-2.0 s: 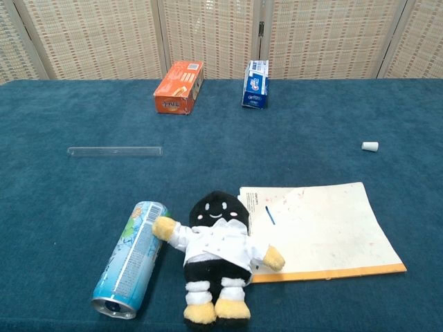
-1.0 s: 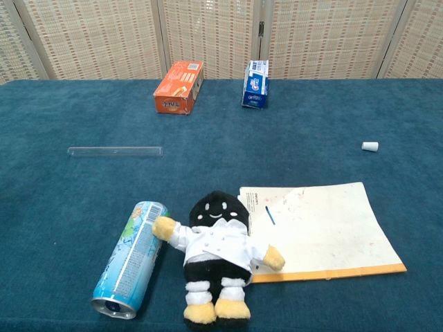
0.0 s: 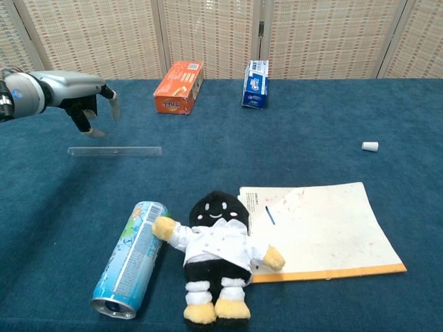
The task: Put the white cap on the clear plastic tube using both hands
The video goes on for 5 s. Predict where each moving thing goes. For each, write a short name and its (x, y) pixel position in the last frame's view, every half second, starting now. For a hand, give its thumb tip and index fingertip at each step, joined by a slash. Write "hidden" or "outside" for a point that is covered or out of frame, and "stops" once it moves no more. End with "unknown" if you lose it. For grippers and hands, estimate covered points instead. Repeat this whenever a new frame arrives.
clear plastic tube: (115, 151) (115, 151) (115, 151) (115, 151) (115, 152) (116, 149) (114, 135) (104, 116) (95, 112) (92, 114) (92, 119)
left robot hand: (105, 135)/(116, 118) (123, 151)/(132, 137) (126, 156)/(131, 145) (126, 157)/(130, 147) (125, 158)/(129, 148) (126, 154)/(130, 145) (121, 138)/(127, 130) (109, 119)/(115, 110) (100, 115)/(105, 106) (96, 118)/(103, 109) (96, 123)/(103, 113)
right robot hand: outside outside outside outside outside outside outside outside outside (435, 125)/(408, 132) (406, 134)/(381, 143)

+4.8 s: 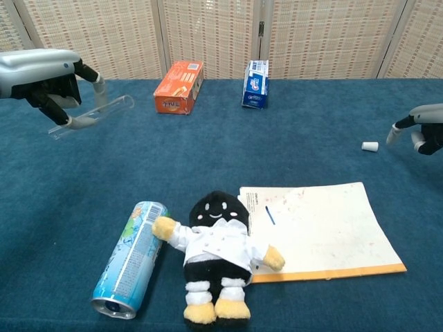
clear plastic tube: (91, 117) (92, 122) (93, 125) (93, 124) (92, 125) (92, 128) (92, 131) (91, 134) (91, 136) (100, 126) (128, 114)
white cap: (370, 147) (363, 145) (353, 142) (353, 142) (353, 142) (353, 142) (353, 142) (353, 142) (352, 142) (338, 123) (293, 64)
left robot hand: (96, 121)/(102, 111) (96, 126)/(103, 116) (97, 129)/(104, 120) (97, 129)/(104, 119) (95, 129)/(102, 119) (95, 131)/(103, 121) (96, 134)/(103, 124) (95, 137)/(101, 128) (94, 139)/(101, 130) (104, 129)/(109, 119) (131, 115)/(136, 106)
right robot hand: (415, 134)/(388, 142) (394, 134)/(371, 145) (382, 126)/(358, 137) (392, 102)/(365, 109) (384, 118)/(364, 86) (371, 132)/(361, 113) (360, 139)/(355, 129) (352, 141)/(348, 135) (351, 141)/(347, 136) (338, 122)/(334, 116) (294, 63)/(290, 55)

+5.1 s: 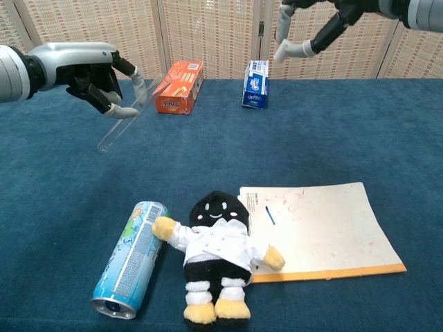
clear plastic tube: (135, 112) (155, 113) (166, 114) (170, 116) (172, 118) (174, 121) (176, 123) (176, 123) (173, 121) (141, 124) (117, 132)
white cap: (283, 51) (234, 48) (221, 54) (221, 59) (219, 63) (217, 70) (215, 75) (212, 79) (220, 92) (191, 110) (167, 133)
left robot hand: (138, 113)/(143, 103) (157, 112)/(162, 102) (170, 114)/(173, 104) (173, 115)/(176, 106) (176, 118)/(179, 109) (178, 121)/(180, 111) (180, 123)/(182, 113) (181, 122)/(184, 112) (180, 122)/(183, 113) (150, 127)/(154, 117) (129, 137)/(133, 129)
right robot hand: (284, 49)/(280, 41) (235, 46)/(231, 37) (222, 53)/(217, 44) (222, 57)/(218, 49) (221, 63)/(216, 54) (220, 69)/(215, 60) (217, 74)/(212, 66) (214, 79)/(209, 71) (213, 81)/(214, 75) (245, 52)/(249, 47) (311, 30)/(315, 25)

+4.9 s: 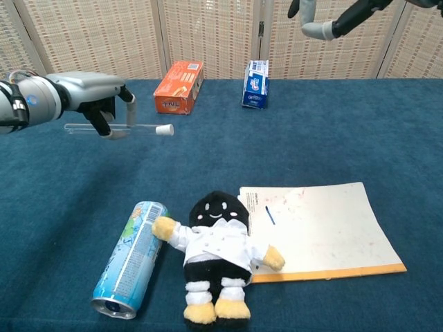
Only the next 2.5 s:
clear plastic tube: (114, 129) (127, 142) (131, 152) stops
white cap: (165, 130) (174, 146) (176, 155) stops
left robot hand: (127, 134)/(131, 127) (137, 147)/(141, 140) (141, 158)/(147, 149) (95, 133)/(107, 116) (59, 113)/(75, 89) outside
right robot hand: (303, 28)/(307, 24) (345, 38)/(348, 33) (352, 41)/(355, 36) outside outside outside

